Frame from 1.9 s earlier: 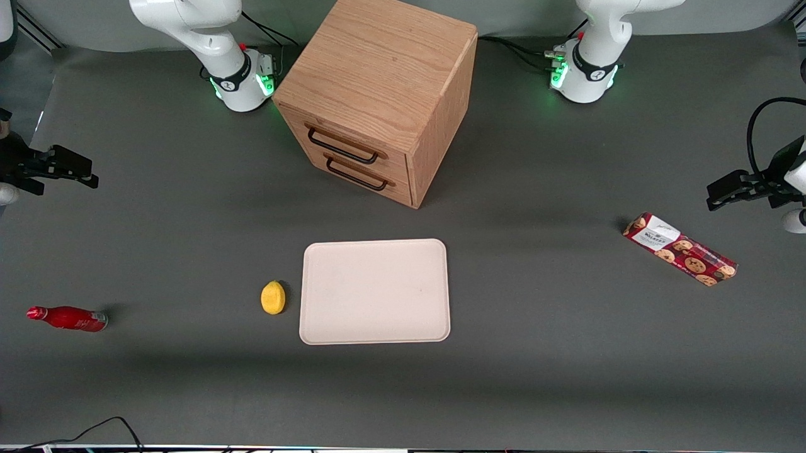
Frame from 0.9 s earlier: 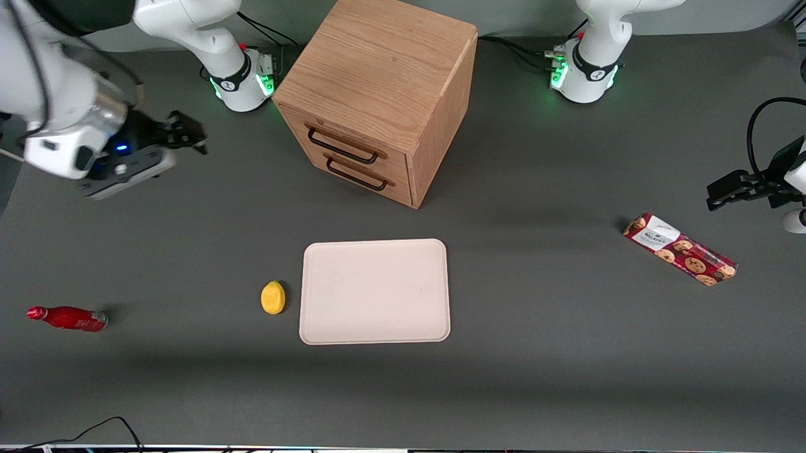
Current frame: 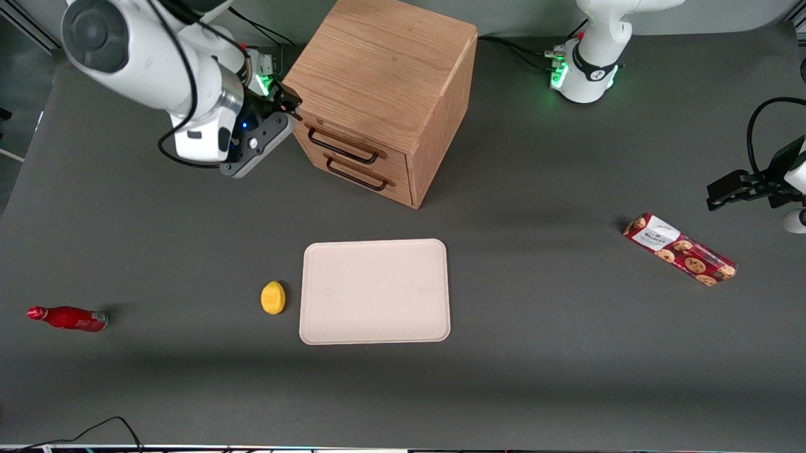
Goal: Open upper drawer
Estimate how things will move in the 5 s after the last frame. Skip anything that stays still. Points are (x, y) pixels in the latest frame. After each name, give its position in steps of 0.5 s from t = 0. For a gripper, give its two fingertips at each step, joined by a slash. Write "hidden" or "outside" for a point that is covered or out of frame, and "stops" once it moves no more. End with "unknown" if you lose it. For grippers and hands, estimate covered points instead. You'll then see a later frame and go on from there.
upper wooden drawer with black handle: (373, 88) (373, 88) (373, 88) (373, 88) (373, 88) (373, 88) (373, 88) (373, 88) (369, 95) (362, 108) (356, 120)
gripper: (264, 149)/(298, 117) (284, 163)/(310, 127) (298, 182)/(320, 148) (319, 185)/(339, 150) (322, 186)/(339, 151) (328, 179)/(344, 145) (329, 178)/(345, 145) (331, 180)/(347, 148) (329, 184)/(345, 152) (315, 201)/(333, 169) (311, 218)/(327, 186)

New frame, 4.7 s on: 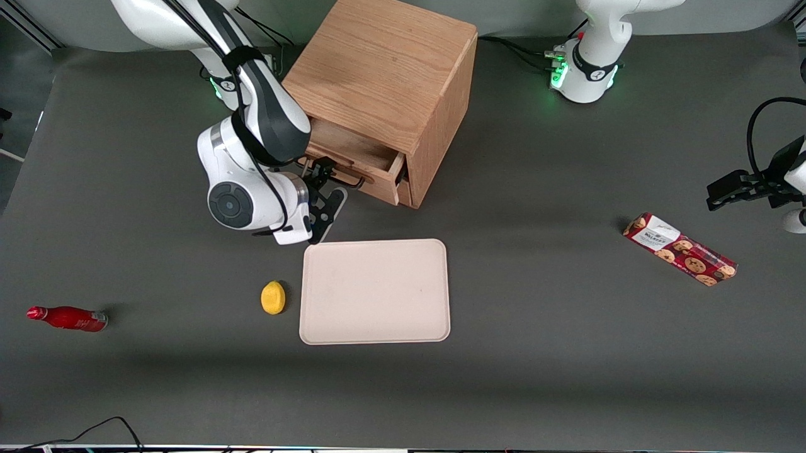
upper wooden drawer with black handle: (360, 112) (354, 125) (347, 138) (340, 151) (334, 162) (328, 173) (322, 183) (319, 190) stops
gripper: (316, 204)/(333, 173) (309, 222)/(325, 190) (302, 232)/(318, 200) (293, 244)/(310, 212) (286, 255)/(303, 223) (279, 268)/(295, 235) (268, 278)/(285, 245) (260, 283)/(276, 250) (259, 284)/(275, 250) (255, 287)/(271, 251) (224, 279)/(244, 237)

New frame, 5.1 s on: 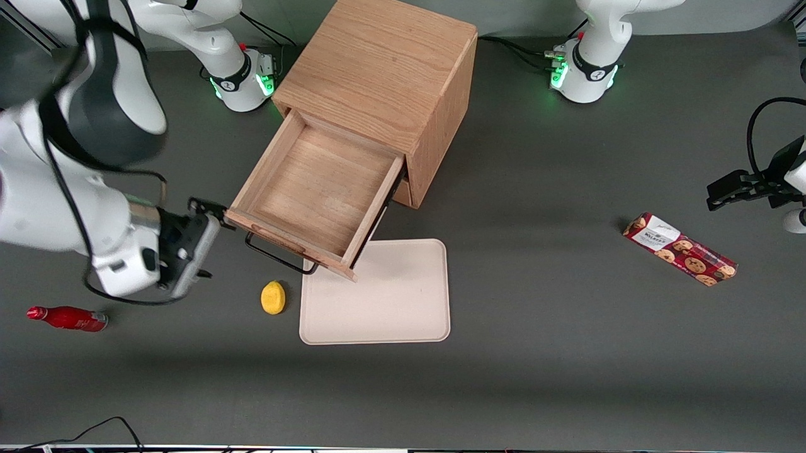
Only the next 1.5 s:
gripper: (211, 273)/(233, 230) (173, 216)/(215, 191) (125, 192)/(172, 181) (107, 194)/(154, 186)

